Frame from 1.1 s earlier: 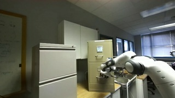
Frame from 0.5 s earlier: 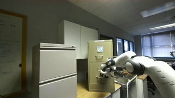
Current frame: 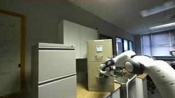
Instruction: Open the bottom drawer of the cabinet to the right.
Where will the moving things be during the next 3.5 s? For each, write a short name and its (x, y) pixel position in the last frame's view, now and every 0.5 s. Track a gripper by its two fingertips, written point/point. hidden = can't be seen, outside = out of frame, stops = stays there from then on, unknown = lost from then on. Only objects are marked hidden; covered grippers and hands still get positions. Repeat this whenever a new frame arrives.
beige metal filing drawer: (100, 73) (101, 73) (101, 74) (101, 76) (101, 79) (101, 83) (101, 84) (101, 83)
gripper: (104, 79)/(103, 78) (104, 79)/(103, 78) (104, 80)/(103, 80) (104, 83)/(103, 82) (104, 87)/(103, 86) (104, 94)/(103, 92) outside/(103, 93) (114, 90)/(105, 86)

